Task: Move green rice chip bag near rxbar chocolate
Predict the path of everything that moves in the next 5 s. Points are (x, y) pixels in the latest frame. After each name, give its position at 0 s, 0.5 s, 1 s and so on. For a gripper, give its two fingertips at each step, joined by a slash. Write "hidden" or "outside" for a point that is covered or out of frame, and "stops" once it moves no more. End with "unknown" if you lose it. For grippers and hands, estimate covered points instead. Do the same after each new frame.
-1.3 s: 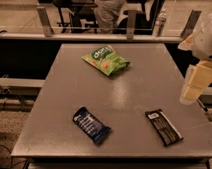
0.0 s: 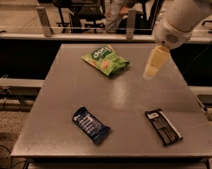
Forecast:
green rice chip bag: (106, 60) (106, 60) (106, 60) (106, 60) (106, 60) (106, 60) (107, 60) (112, 60) (118, 59) (127, 68) (136, 77)
robot gripper: (147, 78)/(156, 37) (133, 72)/(144, 36) (122, 72)/(132, 38) (114, 75)/(124, 42) (109, 76)/(119, 46) (107, 75)/(115, 51) (108, 74)/(113, 59) (113, 72)/(118, 59) (121, 74)/(125, 61) (132, 84)/(136, 69) (142, 95)/(145, 78)

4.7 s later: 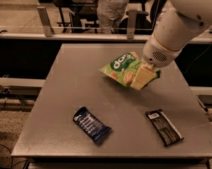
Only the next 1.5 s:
green rice chip bag: (130, 70) (140, 80) (146, 87) (149, 92)
robot gripper: (135, 88)/(139, 71) (145, 99)/(148, 81) (151, 107)/(155, 88) (154, 112)/(158, 93)

